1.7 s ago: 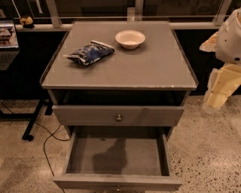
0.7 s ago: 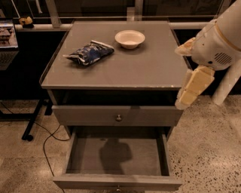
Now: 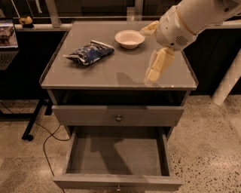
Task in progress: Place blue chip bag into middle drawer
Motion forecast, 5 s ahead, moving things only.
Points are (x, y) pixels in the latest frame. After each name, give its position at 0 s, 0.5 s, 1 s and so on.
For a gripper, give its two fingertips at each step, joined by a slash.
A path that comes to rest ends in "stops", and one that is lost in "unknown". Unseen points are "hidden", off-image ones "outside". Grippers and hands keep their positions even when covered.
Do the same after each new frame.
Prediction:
robot gripper with yellow fingers: (149, 83)/(140, 33) (139, 78)/(131, 29) (134, 77)/(127, 29) (130, 71)/(126, 28) (125, 67)/(121, 28) (119, 64)/(115, 29) (113, 61)/(110, 27) (107, 60)/(105, 26) (104, 62)/(101, 29) (102, 63)/(99, 32) (99, 60)/(97, 37)

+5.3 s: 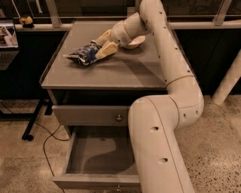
blue chip bag: (90, 53) (90, 52) (90, 51) (91, 51) (95, 52) (100, 49) (108, 38) (113, 29) (114, 36) (115, 44) (107, 47)
robot gripper with yellow fingers: (97, 57)/(96, 42) (97, 54)/(96, 43) (97, 52)/(96, 45) (97, 49)/(97, 45) (100, 47)/(99, 43) (105, 42)/(104, 37) (115, 28)/(115, 23) (123, 17)/(122, 11) (124, 24)/(123, 18) (125, 31)/(125, 25) (120, 33)/(120, 26)

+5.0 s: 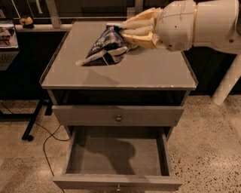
blue chip bag: (107, 47) (104, 61) (122, 91) (123, 98) (128, 113) (131, 125) (133, 136) (134, 141) (133, 144) (134, 148) (137, 152)
robot gripper with yellow fingers: (120, 33)/(120, 26) (117, 51)/(117, 44) (133, 85)/(134, 80) (133, 93)/(134, 87) (137, 109)/(138, 104) (139, 124)/(141, 119) (141, 135)/(142, 130) (141, 139)/(142, 136) (140, 143)/(141, 139) (140, 147)/(141, 143) (142, 151)/(143, 148)

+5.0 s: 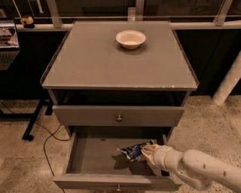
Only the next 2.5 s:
blue chip bag: (137, 152) (136, 154) (136, 155) (136, 155) (137, 157) (137, 158)
robot gripper with yellow fingers: (142, 151)/(143, 148) (140, 152)/(141, 149) (139, 152)/(141, 149) (138, 155)/(143, 148) (135, 162)/(148, 143) (133, 167)/(152, 139)

